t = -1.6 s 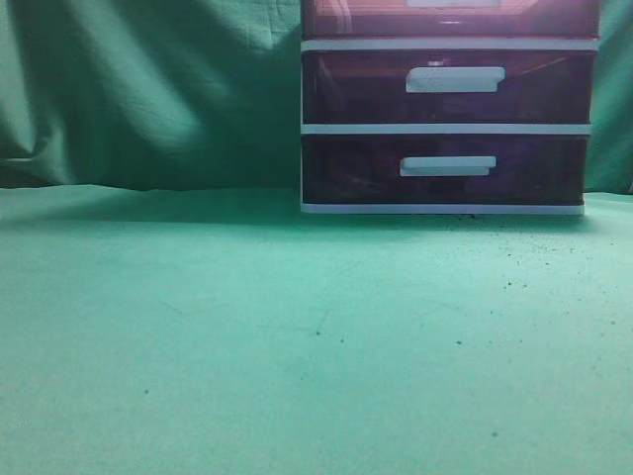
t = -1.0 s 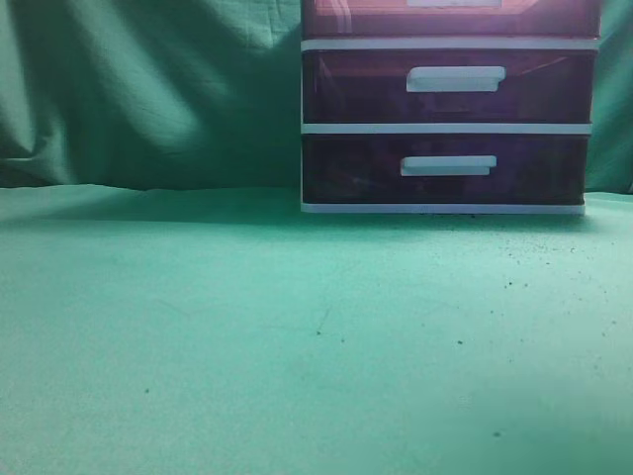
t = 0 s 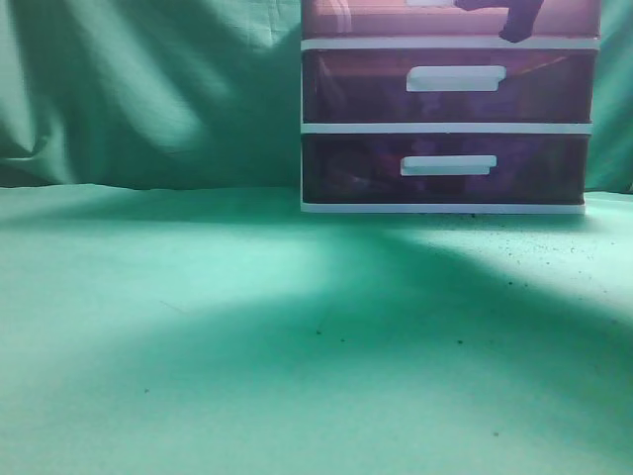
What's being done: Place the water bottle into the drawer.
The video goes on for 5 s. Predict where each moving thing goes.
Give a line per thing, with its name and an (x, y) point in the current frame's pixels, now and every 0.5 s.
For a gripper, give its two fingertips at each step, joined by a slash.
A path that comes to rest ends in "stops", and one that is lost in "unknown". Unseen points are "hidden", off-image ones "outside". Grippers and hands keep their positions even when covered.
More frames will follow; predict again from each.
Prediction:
translucent purple drawer with white handle: (451, 17) (458, 13) (468, 10) (468, 10) (468, 10) (468, 10) (468, 10) (468, 10) (467, 10) (462, 12) (457, 14)
clear water bottle: hidden hidden hidden hidden hidden (355, 10) (371, 11) (422, 10) (509, 12) (489, 15) (468, 17)

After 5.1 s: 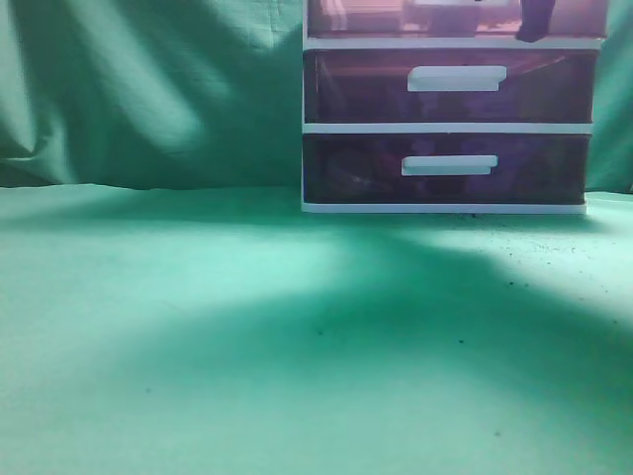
black gripper: outside (455, 9)/(460, 1) (439, 24)/(445, 15) outside outside outside outside outside outside outside outside

